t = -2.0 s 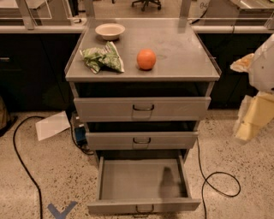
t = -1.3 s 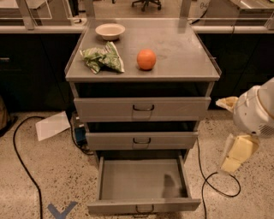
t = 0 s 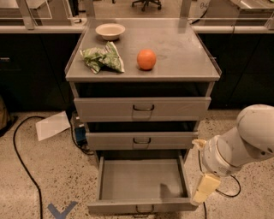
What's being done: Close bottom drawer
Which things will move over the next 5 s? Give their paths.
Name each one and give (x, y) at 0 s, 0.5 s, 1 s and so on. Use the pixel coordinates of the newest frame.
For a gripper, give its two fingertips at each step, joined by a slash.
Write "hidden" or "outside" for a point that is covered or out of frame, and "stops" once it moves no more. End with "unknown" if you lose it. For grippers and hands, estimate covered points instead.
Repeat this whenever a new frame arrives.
white robot gripper with yellow fingers: (193, 142)/(194, 204) (188, 150)/(185, 209) (181, 160)/(175, 213) (177, 167)/(170, 217) (179, 172)/(171, 217) (179, 177)/(171, 217) (174, 187)/(168, 217) (169, 198)/(165, 213) (167, 204)/(167, 206) (168, 206)/(168, 208) (164, 208)/(164, 210)

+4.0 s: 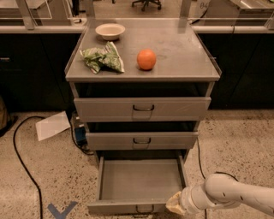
gray drawer with metal handle: (143, 185) (143, 185) (143, 185) (143, 185) (143, 185) (143, 184) (143, 182) (143, 180) (142, 179) (142, 177) (142, 174)
white robot gripper with yellow fingers: (167, 204)/(167, 206) (168, 206)/(168, 208) (164, 208)/(164, 210) (159, 211)/(158, 213) (157, 210)/(156, 213) (156, 207)/(155, 209) (155, 204)/(154, 206) (154, 201)/(154, 204) (154, 198)/(154, 200) (154, 192)/(154, 195) (152, 187)/(152, 189)

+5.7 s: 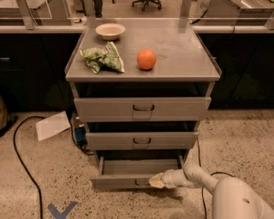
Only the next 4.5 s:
gray drawer with metal handle: (142, 171) (142, 169) (141, 166) (141, 165) (141, 163) (141, 162) stops
white robot gripper with yellow fingers: (150, 180)/(150, 183) (151, 176)/(151, 178) (152, 171)/(152, 174) (153, 167)/(153, 169) (154, 163)/(154, 165) (156, 158)/(156, 161) (156, 157)/(156, 159) (153, 161)/(153, 163) stops

